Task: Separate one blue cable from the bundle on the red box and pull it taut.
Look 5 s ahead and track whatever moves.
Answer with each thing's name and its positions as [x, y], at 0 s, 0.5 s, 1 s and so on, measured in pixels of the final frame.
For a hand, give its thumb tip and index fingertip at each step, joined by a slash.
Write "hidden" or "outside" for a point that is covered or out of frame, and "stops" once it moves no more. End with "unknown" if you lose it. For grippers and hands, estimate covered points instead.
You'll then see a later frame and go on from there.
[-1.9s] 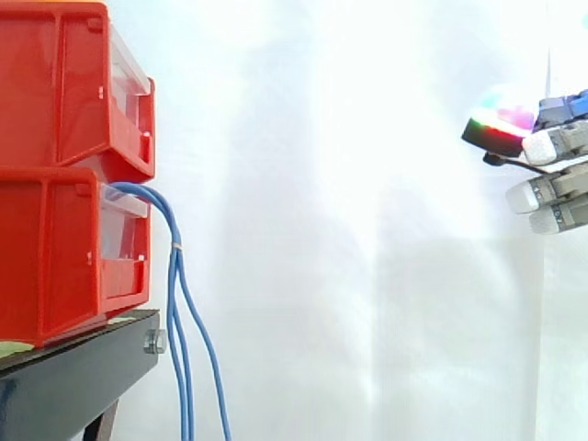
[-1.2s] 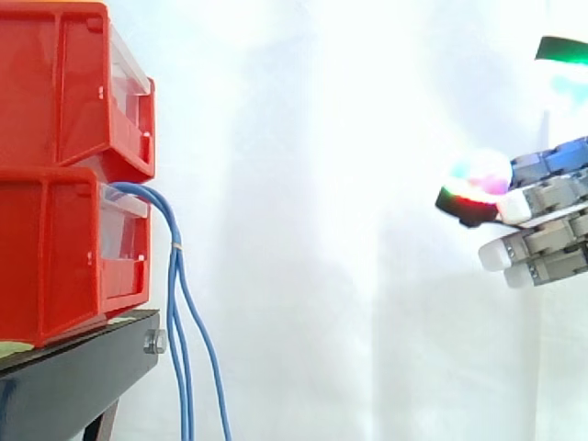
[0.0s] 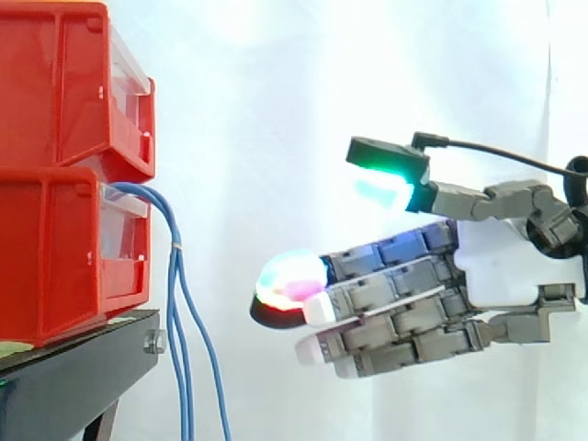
blue cable: [184, 285] [184, 285] [184, 285] [182, 285] [182, 282] [184, 281] [194, 276] [213, 263] [239, 249] [192, 273] [192, 275]
pair of blue cables with yellow tie: [170, 285] [170, 285] [170, 285] [168, 285] [168, 282] [170, 281] [183, 279] [200, 273] [209, 265] [173, 279] [168, 282]
five-fingered robot hand: [358, 191]/[271, 282] [299, 220]/[206, 309] [274, 248]/[175, 338] [265, 270]/[161, 367] [252, 270]/[155, 368] [246, 262]/[158, 366] [250, 211]/[162, 315] [255, 159]/[169, 261] [262, 147]/[178, 238] [271, 198]/[175, 275] [269, 130]/[163, 193]

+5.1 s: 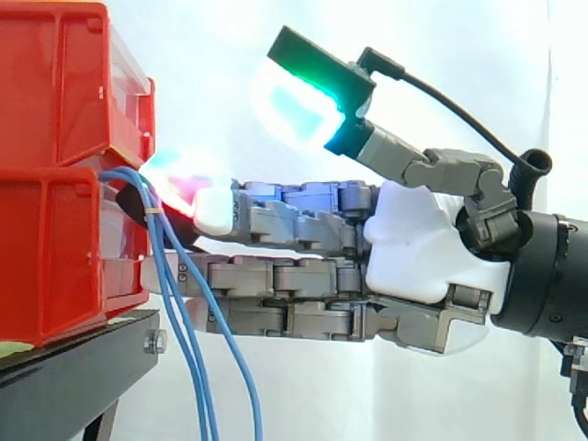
blue cable: [195, 274] [158, 277] [158, 277] [156, 278] [150, 280] [171, 277] [194, 274] [223, 273] [252, 255] [278, 240] [260, 239]
pair of blue cables with yellow tie: [169, 282] [140, 287] [140, 287] [139, 287] [133, 289] [157, 288] [185, 287] [219, 285] [251, 266] [271, 246] [249, 246]
five-fingered robot hand: [268, 111]/[160, 171] [288, 268]/[175, 333] [254, 275]/[139, 365] [225, 288]/[108, 399] [213, 317]/[92, 430] [221, 291]/[104, 413] [232, 261]/[118, 391] [239, 201]/[124, 336] [227, 156]/[133, 273] [226, 142]/[158, 239] [241, 149]/[182, 237]

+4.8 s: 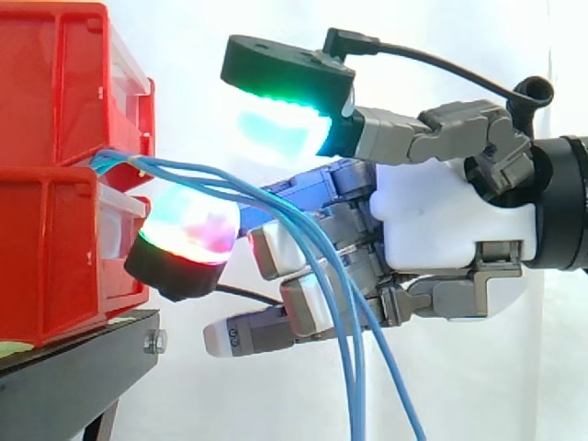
blue cable: [299, 224] [202, 261] [132, 287] [126, 290] [141, 287] [140, 287] [139, 287] [136, 288] [139, 288] [160, 288] [201, 296]
pair of blue cables with yellow tie: [288, 230] [190, 269] [120, 295] [112, 297] [126, 296] [125, 296] [124, 296] [117, 296] [118, 296] [141, 297] [186, 299]
five-fingered robot hand: [235, 121]/[177, 212] [250, 191]/[189, 273] [246, 190]/[177, 266] [223, 211]/[135, 291] [207, 347]/[111, 430] [185, 368]/[98, 435] [163, 389]/[85, 439] [156, 358]/[75, 439] [158, 322]/[67, 439] [169, 299]/[67, 439] [193, 268]/[92, 437]

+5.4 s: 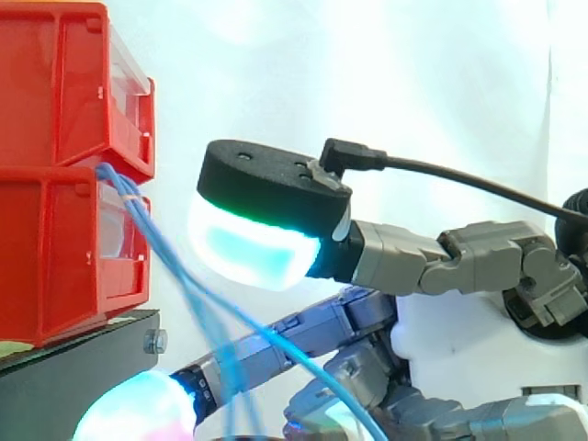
blue cable: [227, 305] [322, 266] [345, 206] [364, 189] [383, 172] [377, 172] [377, 191] [376, 183] [372, 179] [382, 204] [386, 229]
pair of blue cables with yellow tie: [190, 295] [174, 288] [201, 275] [228, 249] [255, 223] [283, 218] [303, 214] [329, 195] [341, 188] [320, 212] [294, 240]
five-fingered robot hand: [210, 243]/[112, 419] [225, 195]/[131, 379] [250, 130]/[157, 318] [242, 140]/[166, 268] [235, 151]/[174, 218] [243, 150]/[192, 207] [278, 176]/[235, 206] [303, 160]/[270, 191] [300, 149]/[293, 193] [313, 174]/[298, 224] [325, 202]/[305, 256]

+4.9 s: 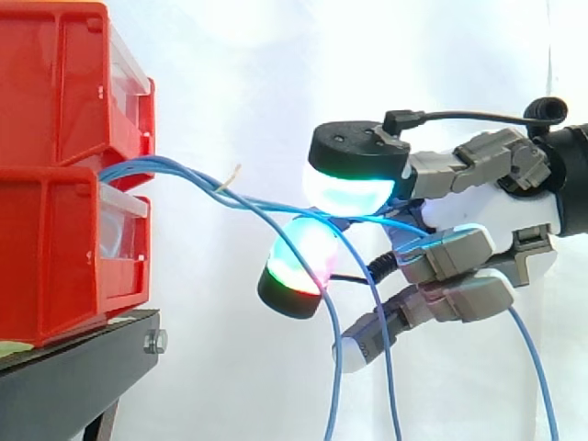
blue cable: [390, 223] [372, 255] [354, 249] [364, 219] [356, 208] [354, 216] [353, 238] [354, 218] [359, 215] [369, 223] [378, 232]
pair of blue cables with yellow tie: [303, 232] [257, 274] [168, 283] [172, 282] [168, 282] [170, 281] [169, 281] [169, 281] [167, 282] [164, 284] [161, 285]
five-fingered robot hand: [323, 194]/[302, 249] [331, 236]/[318, 284] [344, 237]/[316, 267] [335, 179]/[311, 243] [342, 169]/[307, 233] [349, 182]/[308, 244] [350, 199]/[310, 276] [344, 184]/[308, 249] [350, 186]/[316, 240] [364, 198]/[331, 243] [378, 211]/[346, 246]

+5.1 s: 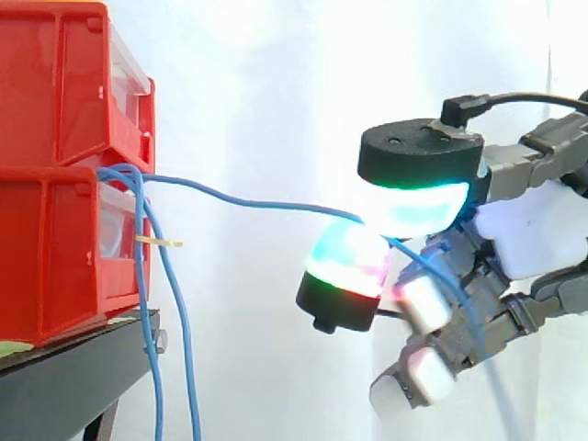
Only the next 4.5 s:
blue cable: [380, 233] [375, 175] [366, 188] [347, 224] [348, 225] [349, 225] [349, 224] [351, 225] [355, 226] [358, 226]
five-fingered robot hand: [380, 213]/[349, 247] [401, 167]/[361, 194] [409, 194]/[370, 216] [422, 251]/[380, 267] [422, 256]/[379, 270] stops

